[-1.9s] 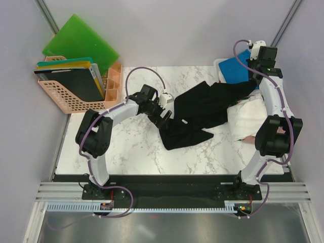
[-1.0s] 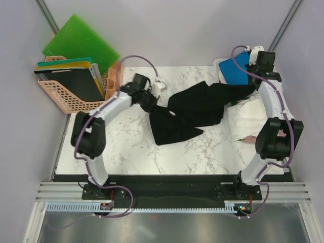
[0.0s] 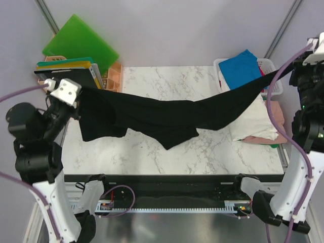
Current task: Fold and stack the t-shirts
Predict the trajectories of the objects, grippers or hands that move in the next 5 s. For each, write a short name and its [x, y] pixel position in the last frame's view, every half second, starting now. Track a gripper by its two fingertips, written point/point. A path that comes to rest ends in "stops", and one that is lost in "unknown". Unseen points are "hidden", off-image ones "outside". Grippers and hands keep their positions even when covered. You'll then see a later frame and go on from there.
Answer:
black t-shirt: [170, 114] [171, 136] [166, 137] [161, 124] stops
robot's left gripper: [83, 86]/[83, 86] [75, 100]/[75, 100] [95, 99]/[95, 99] [105, 101]/[105, 101] [98, 103]/[109, 109] [111, 106]/[124, 120] [153, 147]/[154, 165] [159, 153]/[158, 170] [160, 148]/[161, 160] [160, 149]/[160, 149] [150, 112]/[150, 112]
robot's right gripper: [302, 57]/[302, 57] [322, 78]/[322, 78] [266, 88]/[266, 88] [239, 91]/[239, 91] [237, 87]/[254, 84] [242, 93]/[261, 88] [230, 103]/[247, 100] [228, 107]/[244, 104] [226, 110]/[242, 107] [225, 112]/[241, 109] [224, 112]/[238, 110]

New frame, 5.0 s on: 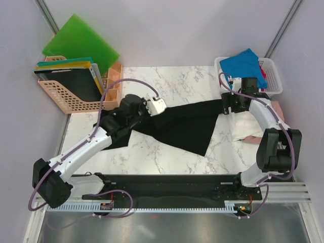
black t-shirt: [162, 125] [162, 125] [157, 121] [151, 123] [149, 124] [148, 125] [148, 125] [149, 125] [152, 126] [155, 128] [156, 129]
robot's left gripper: [144, 106]/[144, 106] [129, 102]/[129, 102] [104, 95]/[104, 95] [100, 98]/[100, 98] [103, 100]/[103, 100] [104, 102]/[104, 102] [104, 103]/[104, 103] [105, 104]/[105, 104] [107, 109]/[107, 109] stops
robot's right gripper: [223, 112]/[238, 110] [222, 96]/[236, 95] [216, 101]/[228, 97] [207, 104]/[217, 99] [204, 126]/[212, 120] [203, 124]/[210, 118] [203, 121]/[210, 116] [208, 119]/[208, 119] [213, 108]/[213, 108] [213, 120]/[222, 114] [213, 125]/[218, 121]

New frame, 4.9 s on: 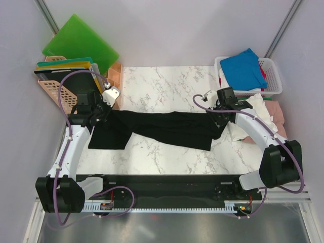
black t-shirt: [156, 129] [156, 129] [157, 130] [159, 131] [159, 134] [158, 134] [158, 134] [158, 134] [162, 131] [168, 126] [169, 124]
robot's left gripper: [107, 110]/[107, 110] [107, 111]/[107, 111] [108, 111]/[108, 111] [109, 118]/[109, 118] [107, 114]/[107, 114] [108, 115]/[108, 115] [109, 115]/[109, 115] [109, 116]/[109, 116] [109, 116]/[109, 116] [108, 115]/[108, 115] [74, 76]/[74, 76]
robot's right gripper: [215, 124]/[221, 120] [206, 129]/[212, 125] [209, 128]/[209, 128] [216, 117]/[216, 117] [215, 125]/[215, 125] [211, 133]/[217, 128] [222, 135]/[229, 130] [220, 139]/[225, 134] [221, 140]/[223, 138] [228, 101]/[228, 101] [265, 86]/[265, 86]

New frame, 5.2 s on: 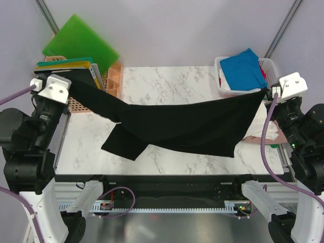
black t-shirt: [169, 123] [155, 121] [164, 115] [174, 109] [174, 114] [163, 130] [165, 128] [160, 102] [176, 85] [164, 120] [155, 144]
robot's left gripper: [67, 76]/[67, 76] [33, 74]/[33, 74] [31, 64]/[31, 64] [46, 48]/[46, 48] [18, 77]/[18, 77] [34, 82]/[34, 82] [76, 66]/[76, 66] [83, 45]/[83, 45] [50, 56]/[50, 56] outside [55, 51]/[55, 51]
robot's right gripper: [267, 88]/[267, 88] [281, 76]/[281, 76] [293, 61]/[293, 61] outside outside [303, 79]/[303, 79] [245, 68]/[245, 68] [231, 48]/[231, 48] [289, 43]/[289, 43] outside [260, 68]/[260, 68]

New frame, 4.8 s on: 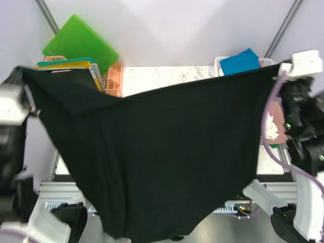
black t-shirt: [154, 147] [158, 137] [161, 126] [163, 130] stops
robot's left gripper: [21, 62]/[21, 62] [91, 64]/[91, 64] [106, 54]/[106, 54] [103, 42]/[121, 51] [108, 56]/[129, 71] [124, 118]/[136, 132] [112, 116]/[126, 130] [112, 119]/[126, 130] [101, 113]/[118, 120] [95, 101]/[113, 108] [93, 102]/[111, 108]
robot's right gripper: [284, 61]/[284, 61] [232, 74]/[232, 74] [220, 64]/[220, 64] [214, 64]/[228, 60] [219, 64]/[240, 57] [214, 131]/[228, 121] [216, 130]/[230, 121] [222, 126]/[238, 120] [216, 123]/[232, 117] [188, 123]/[199, 111] [175, 131]/[185, 121]

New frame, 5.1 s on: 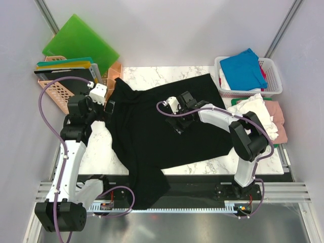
robot's left gripper: [93, 104]/[112, 110] [95, 106]/[113, 113] [94, 108]/[112, 114] [94, 111]/[112, 118] [93, 114]/[111, 120] [87, 109]/[106, 116] [88, 109]/[107, 116] [90, 114]/[108, 120] [84, 106]/[104, 112] [85, 108]/[104, 114] [86, 109]/[105, 115]
robot's right gripper: [175, 131]/[185, 120] [175, 149]/[180, 133] [153, 152]/[155, 135] [121, 167]/[122, 149] [121, 173]/[123, 155] [121, 163]/[121, 163] [111, 163]/[111, 163] [101, 174]/[102, 156] [117, 167]/[120, 150] [154, 126]/[166, 117] [150, 125]/[162, 115]

